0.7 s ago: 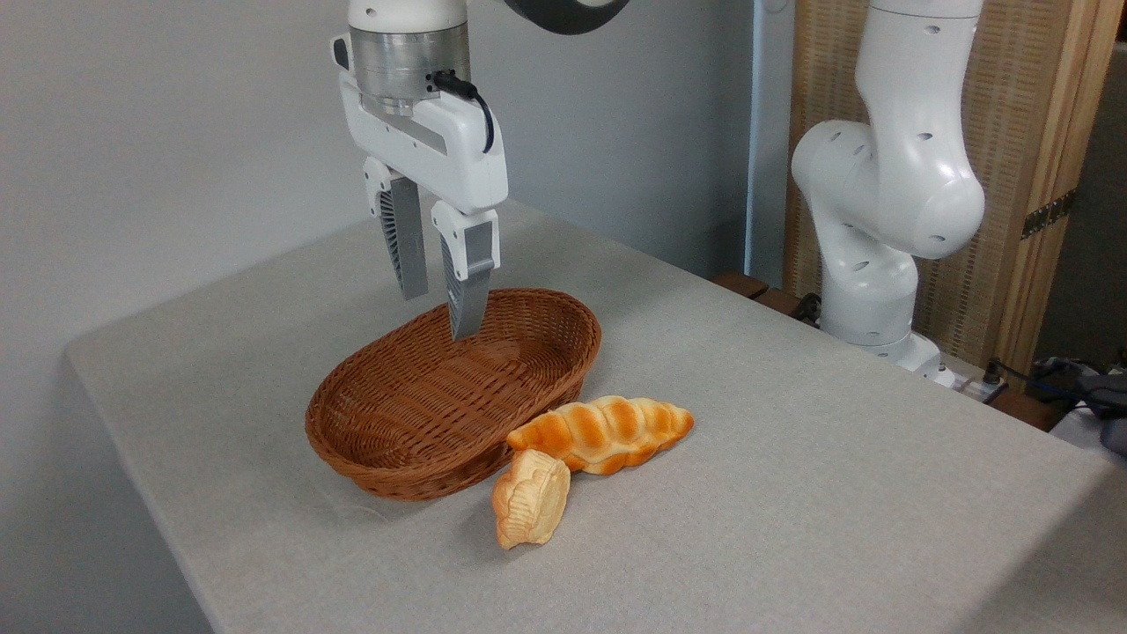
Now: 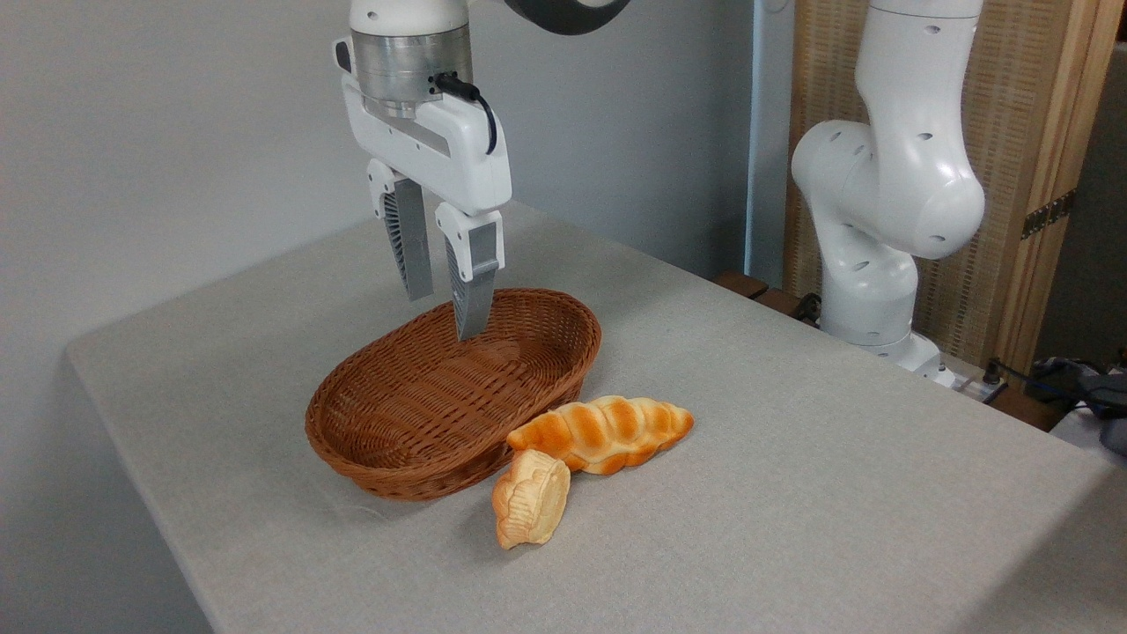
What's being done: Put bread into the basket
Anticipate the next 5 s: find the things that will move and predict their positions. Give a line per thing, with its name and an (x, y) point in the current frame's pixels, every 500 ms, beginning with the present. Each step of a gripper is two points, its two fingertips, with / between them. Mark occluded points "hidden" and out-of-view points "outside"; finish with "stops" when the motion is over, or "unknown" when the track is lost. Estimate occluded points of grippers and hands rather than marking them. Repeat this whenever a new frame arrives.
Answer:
small round bread roll: (530, 498) (530, 498) (530, 498) (530, 498) (530, 498) (530, 498) (530, 498) (530, 498) (516, 490) (498, 480) (454, 433)
robot gripper: (421, 298)/(468, 340) (429, 298)/(477, 340) (437, 299)/(486, 340) (468, 333)/(529, 378) (484, 385)/(550, 432) (494, 440)/(564, 487) (494, 469)/(561, 517) (496, 479)/(559, 527) (486, 470)/(538, 513) (472, 456)/(512, 494) (432, 408)/(462, 442)

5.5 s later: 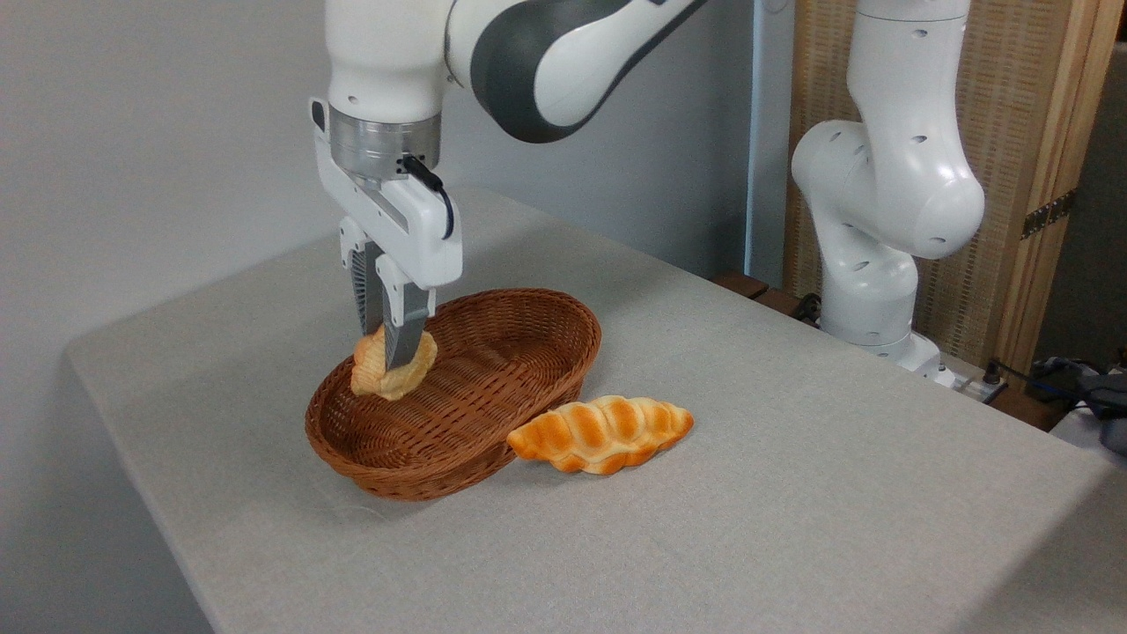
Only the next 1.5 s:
small round bread roll: (393, 361) (393, 361) (416, 399) (440, 417)
robot gripper: (375, 336)/(394, 368) (369, 328)/(394, 362) (367, 328)/(407, 376) (372, 331)/(414, 380)

